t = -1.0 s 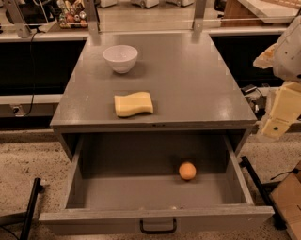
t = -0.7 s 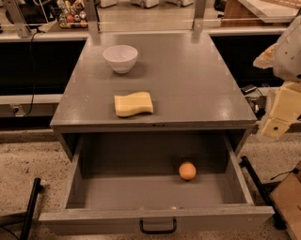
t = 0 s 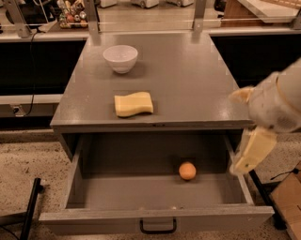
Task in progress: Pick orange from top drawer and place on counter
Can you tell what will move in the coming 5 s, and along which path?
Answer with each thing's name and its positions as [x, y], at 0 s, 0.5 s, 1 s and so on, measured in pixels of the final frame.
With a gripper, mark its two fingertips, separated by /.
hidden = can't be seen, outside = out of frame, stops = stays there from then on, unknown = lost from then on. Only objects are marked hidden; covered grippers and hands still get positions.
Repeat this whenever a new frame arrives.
robot gripper: [230, 97]/[234, 172] [219, 114]/[224, 187] [207, 123]/[213, 191] [200, 145]/[204, 187] [198, 166]/[198, 178] [196, 163]/[196, 179] [196, 159]/[195, 183] [197, 154]/[194, 187] [197, 150]/[193, 192] [194, 153]/[190, 191] [191, 158]/[187, 187]

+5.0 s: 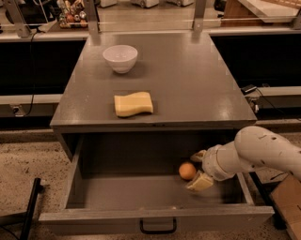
orange fruit: [187, 171] [187, 171] [185, 173] [186, 169] [192, 159] [202, 148] [209, 132] [210, 114] [202, 96] [196, 93] [192, 92]
robot gripper: [191, 158]/[187, 187] [188, 161]/[184, 184] [186, 163]/[182, 182] [187, 159]/[184, 178] [193, 148]/[190, 169] [201, 135]/[201, 160] [209, 119]/[207, 144] [211, 102]/[207, 124] [204, 87]/[198, 103] [198, 85]/[192, 100] [195, 84]/[188, 98]

